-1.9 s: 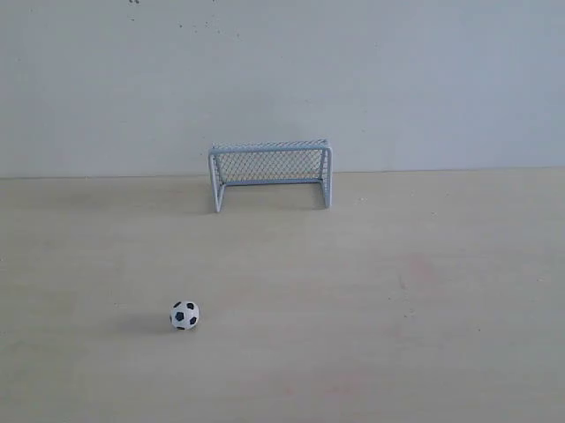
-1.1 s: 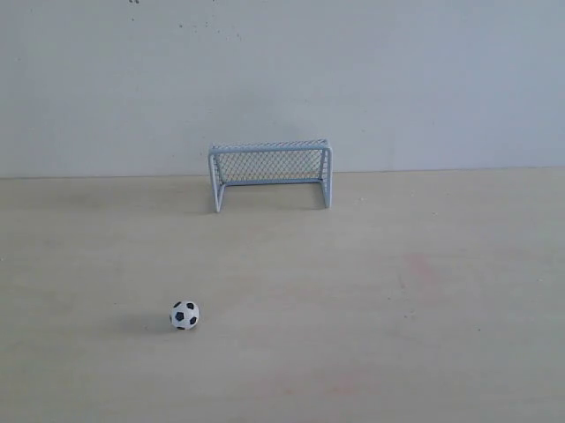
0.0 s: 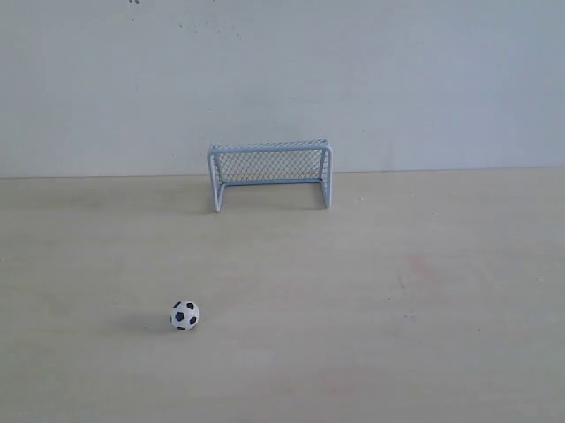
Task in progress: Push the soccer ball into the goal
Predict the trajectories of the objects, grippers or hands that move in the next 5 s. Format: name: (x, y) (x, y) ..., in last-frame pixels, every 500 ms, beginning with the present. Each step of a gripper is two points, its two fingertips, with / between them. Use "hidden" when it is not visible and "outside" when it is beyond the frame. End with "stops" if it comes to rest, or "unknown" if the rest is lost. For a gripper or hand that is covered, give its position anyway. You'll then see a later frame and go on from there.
small black-and-white soccer ball: (185, 315) (185, 315) (185, 315) (185, 315) (185, 315) (185, 315) (185, 315) hidden hidden (230, 188) (250, 184)
robot's left gripper: outside outside (20, 111)/(20, 116) (92, 268)/(89, 272) (140, 323)/(137, 326) (130, 337)/(128, 340) (161, 340)/(158, 343) (158, 356)/(155, 359) (183, 329)/(180, 332) (221, 97)/(221, 101) (147, 131)/(148, 136)

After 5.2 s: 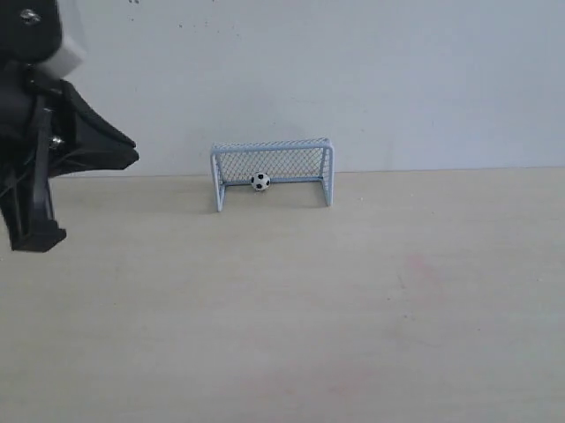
small black-and-white soccer ball: (260, 182) (285, 182) (301, 189) (308, 199) (299, 209) (281, 221) (258, 234) (224, 253) (182, 282) (144, 320) (105, 362)
robot's left gripper: (128, 155)/(130, 160) (122, 350)/(122, 358) outside outside outside stops

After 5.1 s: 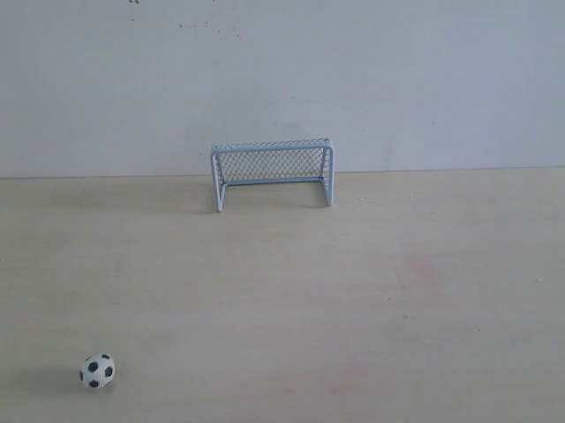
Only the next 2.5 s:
small black-and-white soccer ball: (97, 371) (36, 421) hidden hidden hidden hidden

